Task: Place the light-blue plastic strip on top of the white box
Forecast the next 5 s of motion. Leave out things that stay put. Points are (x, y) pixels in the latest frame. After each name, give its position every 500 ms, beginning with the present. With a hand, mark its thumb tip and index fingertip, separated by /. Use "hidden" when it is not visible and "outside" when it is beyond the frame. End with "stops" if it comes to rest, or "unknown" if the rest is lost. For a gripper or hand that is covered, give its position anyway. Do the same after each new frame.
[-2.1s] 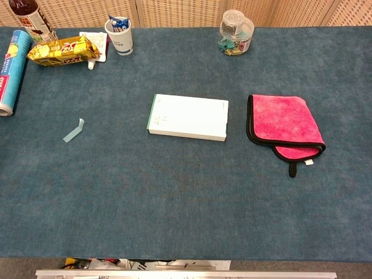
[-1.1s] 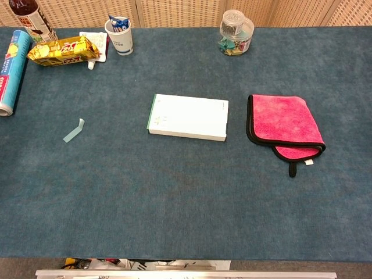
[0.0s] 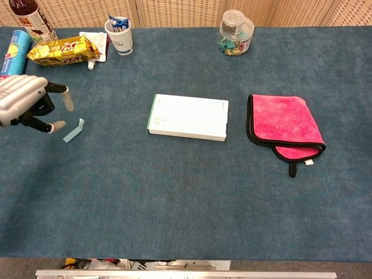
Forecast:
five-fingered robot hand: (65, 123)/(71, 110) (82, 138)/(84, 126) (78, 134)/(72, 125) (74, 138)/(69, 128) (71, 140)/(67, 131) (71, 139)/(68, 131) (67, 135)/(67, 131) (67, 133)/(68, 130) (69, 131)/(69, 129) (69, 128)/(69, 126) (71, 125)/(72, 123)

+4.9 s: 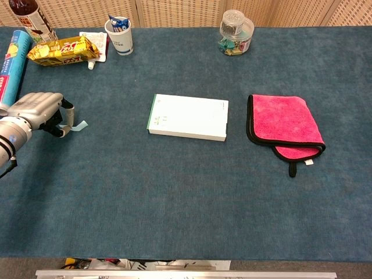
light-blue plastic strip: (74, 127) (83, 115) (121, 106) (151, 107) (164, 108) (169, 111) (170, 116) (171, 118) stops
five-fingered robot hand: (70, 127)/(70, 126) (78, 116)/(78, 114) (116, 105)/(117, 104) (145, 105)/(146, 104) (158, 106)/(160, 105) (163, 109)/(165, 108) (165, 113)/(167, 110) (164, 115)/(168, 113) (173, 115)/(172, 112) (180, 116)/(175, 115) (180, 121)/(175, 120)

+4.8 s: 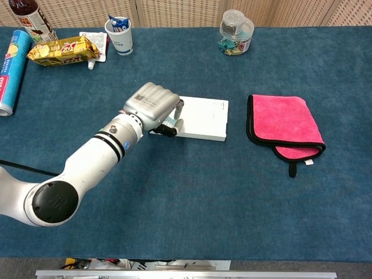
light-blue plastic strip: (172, 120) (171, 119) (168, 117) (167, 116) (163, 118) (164, 119) (166, 118) stops
five-fingered robot hand: (181, 120)/(176, 119) (179, 123)/(173, 122) (172, 119)/(166, 119) (170, 115)/(164, 116) (165, 122)/(160, 121) (164, 125)/(159, 125) (163, 124)/(158, 123) (161, 122)/(155, 122) (158, 123)/(153, 122) (159, 123)/(154, 123) (163, 123)/(158, 123)

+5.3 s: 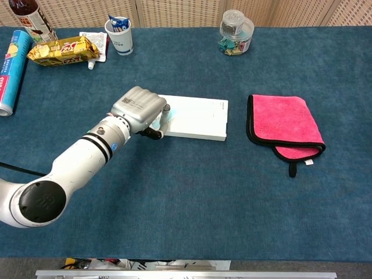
five-fingered robot hand: (167, 124)/(162, 123) (165, 122)/(161, 121) (159, 120)/(155, 119) (154, 120)/(149, 119) (156, 120)/(152, 120) (156, 122)/(151, 120) (154, 119)/(150, 118) (154, 117)/(150, 116) (154, 115)/(150, 114) (154, 116)/(150, 115) (151, 116)/(146, 115)

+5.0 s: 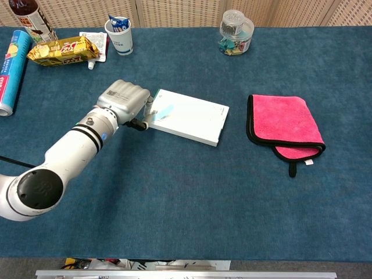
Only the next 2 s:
five-fingered robot hand: (151, 116)/(146, 115) (142, 106)/(137, 106) (105, 88)/(107, 81) (73, 82)/(79, 67) outside

